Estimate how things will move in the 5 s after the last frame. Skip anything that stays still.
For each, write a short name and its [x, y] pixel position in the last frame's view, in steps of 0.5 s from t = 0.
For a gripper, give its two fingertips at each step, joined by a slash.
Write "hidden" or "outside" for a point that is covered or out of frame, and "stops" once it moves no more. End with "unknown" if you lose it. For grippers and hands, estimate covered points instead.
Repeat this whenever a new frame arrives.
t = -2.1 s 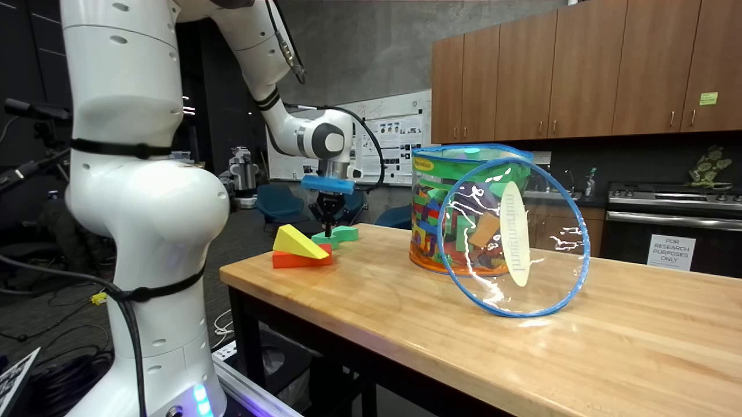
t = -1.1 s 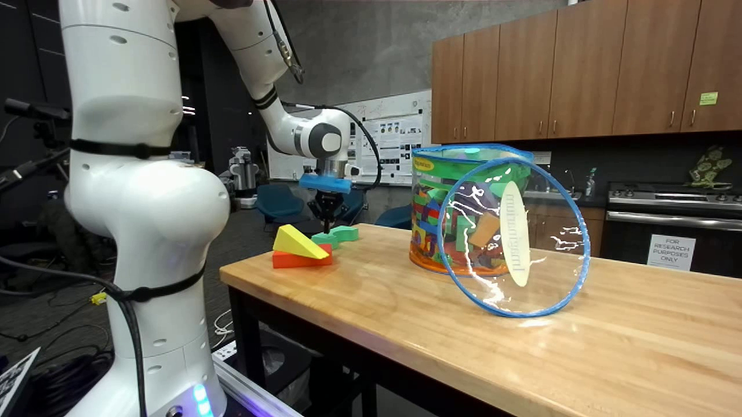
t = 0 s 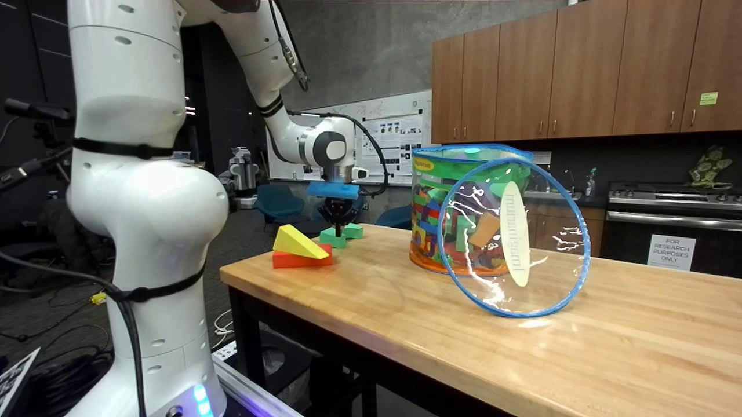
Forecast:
gripper: [338, 236]/[338, 236] [362, 240]/[362, 240] [355, 232]/[355, 232] [345, 230]/[345, 230] [333, 231]/[333, 231] [327, 232]/[327, 232] [331, 230]/[330, 230] [333, 233]/[333, 233] [335, 235]/[334, 235] [345, 235]/[345, 234] [354, 242]/[354, 242]

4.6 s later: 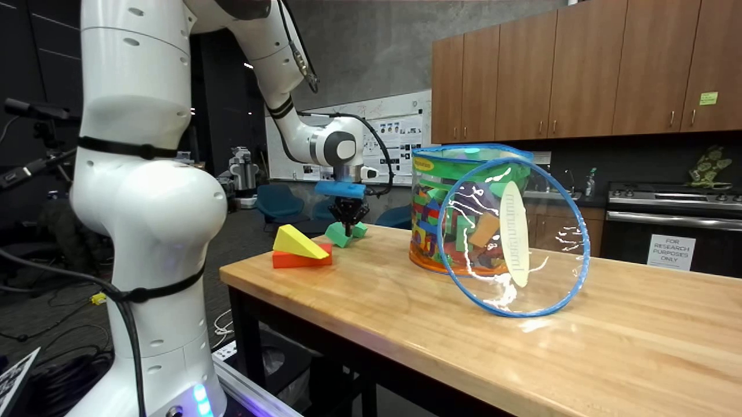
gripper: [348, 235]/[348, 235] [354, 243]/[354, 243] [355, 244]/[355, 244] [350, 241]/[350, 241] [342, 232]/[342, 232] [325, 230]/[325, 230] [317, 228]/[317, 228] [316, 225]/[316, 225] [331, 225]/[330, 225] [341, 227]/[341, 227] [343, 232]/[343, 233]

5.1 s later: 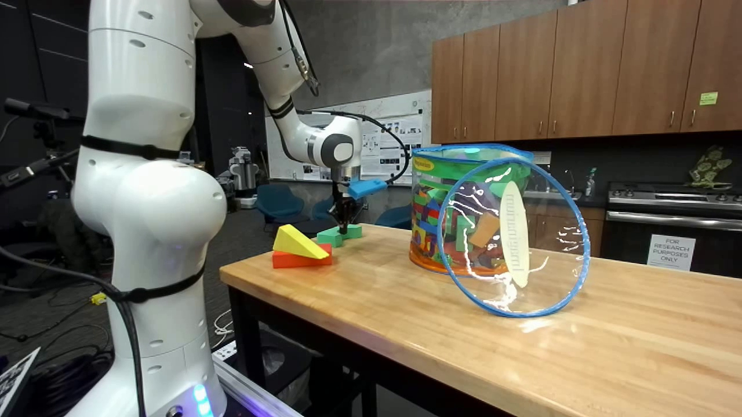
gripper: [343, 233]/[342, 233] [339, 231]/[339, 231] [336, 233]/[335, 233] [331, 236]/[331, 236] [329, 235]/[328, 235] [328, 231]/[328, 231] [325, 231]/[325, 231] [326, 230]/[326, 230] [328, 231]/[328, 231] stops

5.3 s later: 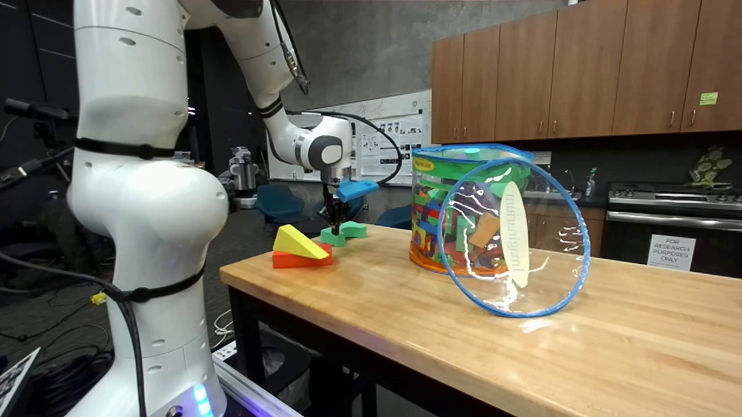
gripper: [335, 234]/[335, 234] [343, 235]/[343, 235] [345, 235]/[345, 235] [345, 235]/[345, 235] [345, 236]/[345, 236] [343, 247]/[342, 247] [343, 247]/[343, 247] [351, 238]/[351, 238] [362, 228]/[361, 228] [366, 215]/[353, 215] [358, 211]/[329, 207]

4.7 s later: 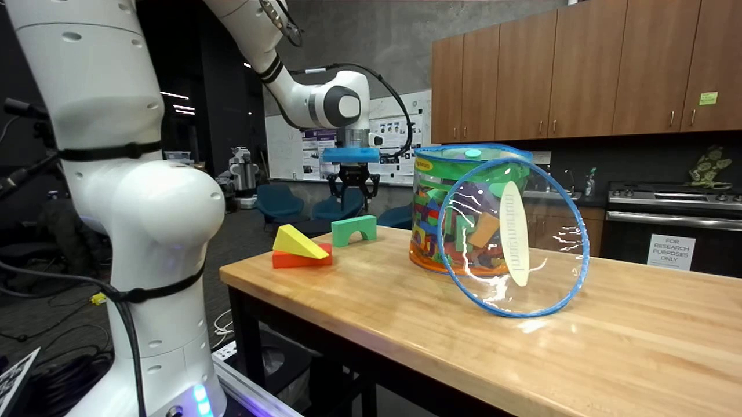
yellow wedge block: [298, 243] [298, 243] [298, 243] [298, 243] [298, 243] [297, 243] [295, 243] [303, 234] [318, 210] [337, 179] [359, 152]
gripper: [365, 212]/[345, 211] [345, 214]/[312, 207] [312, 225]/[278, 216] [292, 225]/[259, 218] [296, 217]/[266, 218] [295, 229]/[266, 233] [286, 236]/[269, 239] [290, 227]/[278, 229] [310, 203]/[296, 206] [330, 170]/[317, 173] [355, 145]/[341, 147]

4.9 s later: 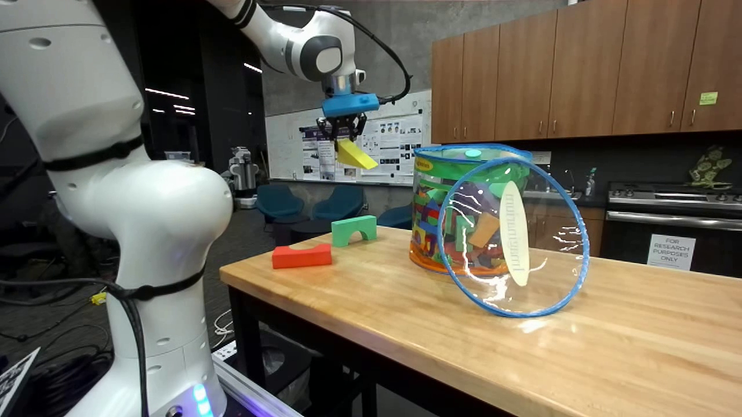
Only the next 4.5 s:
yellow wedge block: [355, 155] [389, 133] [406, 133] [423, 134] [437, 136] hidden hidden hidden hidden hidden
gripper: [351, 149]/[337, 151] [385, 126]/[372, 128] [427, 122]/[413, 124] [442, 133]/[428, 132] [440, 128]/[426, 127] [446, 131]/[421, 127] [429, 125]/[400, 119] [390, 140]/[359, 130] [345, 180]/[312, 171] [331, 203]/[299, 198]

